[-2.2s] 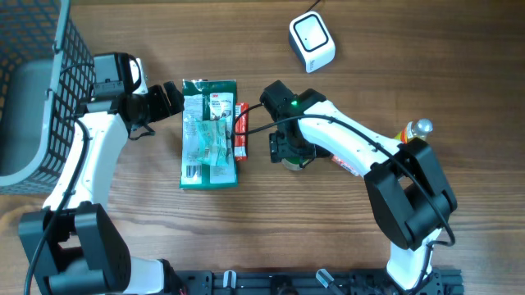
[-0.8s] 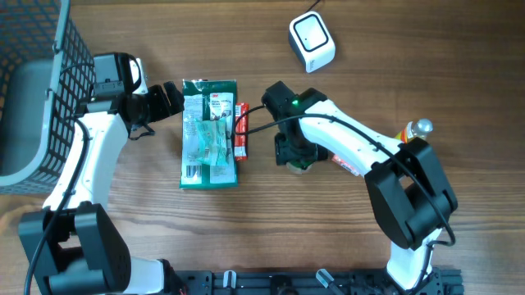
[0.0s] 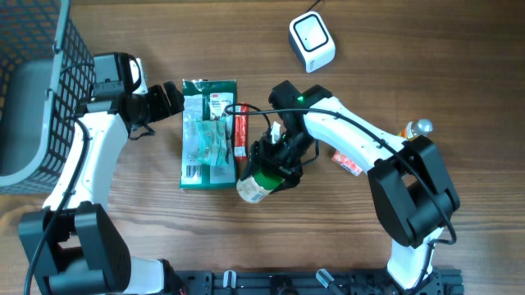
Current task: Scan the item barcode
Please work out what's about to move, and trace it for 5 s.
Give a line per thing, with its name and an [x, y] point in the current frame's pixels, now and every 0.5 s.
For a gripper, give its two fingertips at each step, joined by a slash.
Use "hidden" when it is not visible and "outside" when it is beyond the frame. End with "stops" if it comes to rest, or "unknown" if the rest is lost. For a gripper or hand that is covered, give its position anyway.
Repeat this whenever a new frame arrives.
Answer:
small jar with green lid: [258, 184] [252, 185] [252, 187] [251, 187] [251, 187] [251, 187] [251, 187] [263, 173] [288, 151] hidden hidden
robot's right gripper: [243, 179]/[267, 192] [237, 178]/[259, 195] [237, 179]/[259, 197] [236, 179]/[258, 197] [236, 179]/[258, 197] [236, 179]/[258, 197] [236, 178]/[258, 198] [249, 167]/[272, 179] [273, 151]/[298, 156] [285, 81]/[313, 80] [314, 17]/[340, 21]

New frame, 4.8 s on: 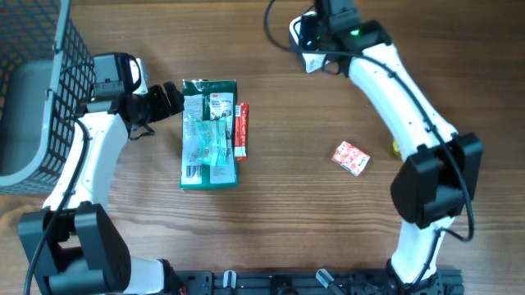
small jar with green lid: hidden hidden hidden hidden [326, 112] [321, 150] [332, 155] [339, 152] stops
small red and white box: [351, 158] [351, 158] [351, 158] [351, 158] [351, 158] [355, 158] [364, 159] [369, 158] stops
robot's right gripper: [308, 29]/[336, 31] [303, 10]/[328, 13] [294, 11]/[319, 13] [303, 21]/[330, 24] [311, 119]/[338, 122] [304, 156]/[330, 158] [320, 155]/[347, 156] [331, 152]/[358, 153] [330, 151]/[358, 152] [324, 147]/[362, 148] [288, 95]/[290, 95]

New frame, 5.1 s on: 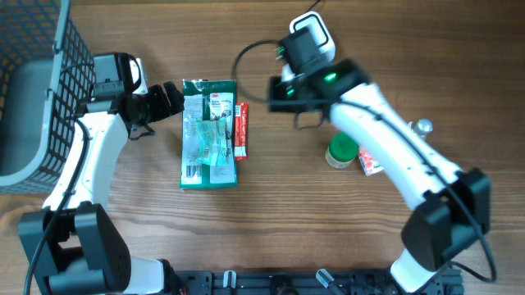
robot's right gripper: [269, 102]/[269, 102] [240, 141]/[240, 141] [238, 144]/[239, 144] [256, 157]/[259, 157] [230, 146]/[230, 146] [241, 157]/[241, 157] [273, 160]/[273, 160] [263, 153]/[263, 153] [255, 138]/[256, 138] stops

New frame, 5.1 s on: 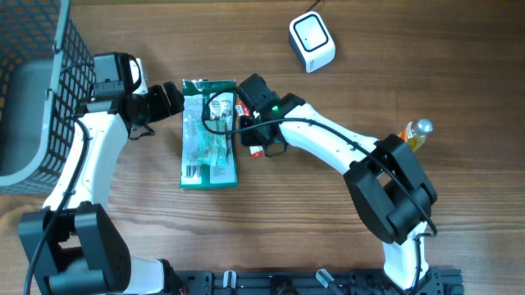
thin red stick packet: [249, 129] [257, 136] [265, 143] [271, 148] [271, 149] [271, 149] [270, 150] [272, 151] [272, 148] [272, 146] [271, 142]
robot's right gripper: [250, 137]/[251, 137] [253, 144]/[254, 144] [265, 158]/[268, 158] [275, 161]/[282, 159] [279, 162]/[289, 159] [282, 160]/[292, 159] [284, 165]/[292, 164] [285, 166]/[294, 166] [279, 169]/[289, 169] [279, 173]/[286, 173] [277, 153]/[283, 151]

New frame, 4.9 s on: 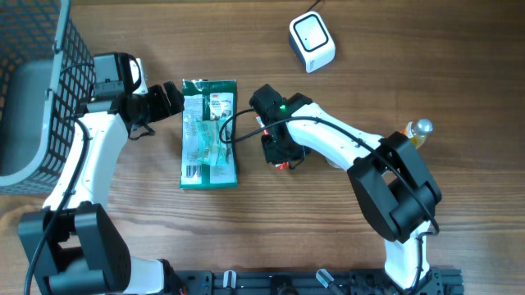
robot's right gripper: [279, 159]/[286, 157] [279, 138]/[295, 132] [260, 135]/[280, 134] [268, 132]/[281, 133] [267, 133]/[281, 135] [264, 136]/[280, 139] [264, 138]/[281, 141] [264, 138]/[280, 140] [253, 136]/[291, 142] [259, 137]/[284, 141] [261, 137]/[283, 140]

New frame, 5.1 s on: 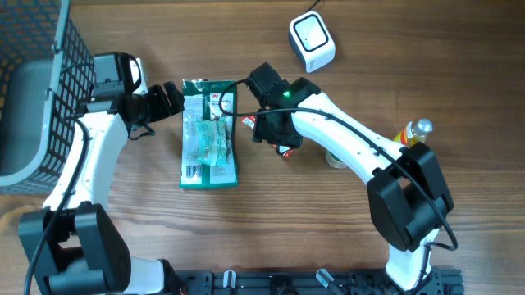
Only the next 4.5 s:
thin red stick packet: [267, 135] [268, 135] [268, 135] [268, 135] [268, 136] [268, 136] [275, 136] [277, 129] [262, 135] [258, 138]
robot's right gripper: [261, 137]/[283, 140] [274, 144]/[291, 148] [278, 143]/[295, 148] [278, 143]/[296, 147] [277, 143]/[295, 147] [277, 144]/[296, 148] [280, 146]/[292, 150] [292, 141]/[294, 141] [286, 145]/[287, 144] [284, 146]/[285, 146]

